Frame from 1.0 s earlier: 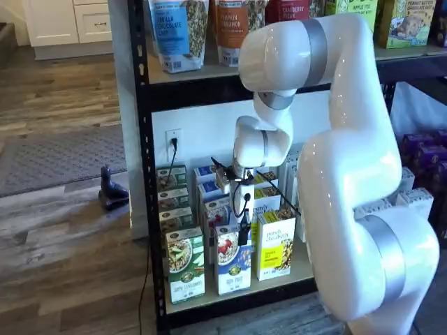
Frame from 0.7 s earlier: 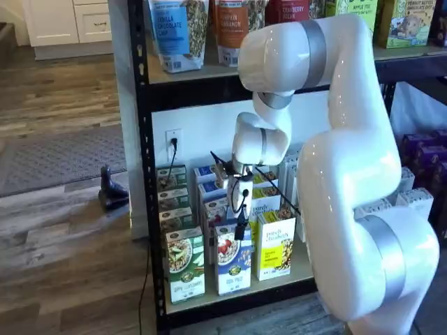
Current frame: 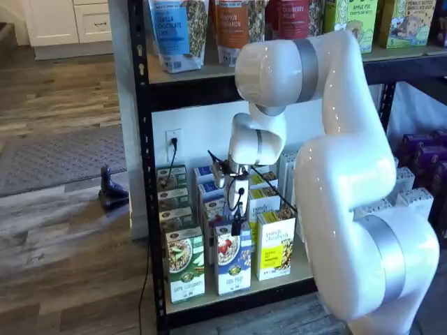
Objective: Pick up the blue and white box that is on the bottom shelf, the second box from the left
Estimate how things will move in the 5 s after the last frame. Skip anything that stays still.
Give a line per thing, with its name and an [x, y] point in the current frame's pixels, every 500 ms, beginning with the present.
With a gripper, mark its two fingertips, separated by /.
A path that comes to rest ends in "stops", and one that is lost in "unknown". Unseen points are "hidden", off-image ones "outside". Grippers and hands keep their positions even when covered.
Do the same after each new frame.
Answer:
blue and white oatmeal box: [233, 259] [233, 259] [233, 259] [233, 259] [233, 259] [233, 260] [234, 260] [234, 260] [235, 260] [239, 263] [245, 267]
robot gripper: [235, 235]/[233, 221] [235, 239]/[231, 225] [236, 245]/[233, 231] [237, 251]/[234, 237] [237, 252]/[234, 240] [237, 253]/[234, 243] [237, 254]/[234, 246] [236, 255]/[234, 247] [236, 255]/[234, 248] [241, 256]/[239, 248] [247, 255]/[244, 247]

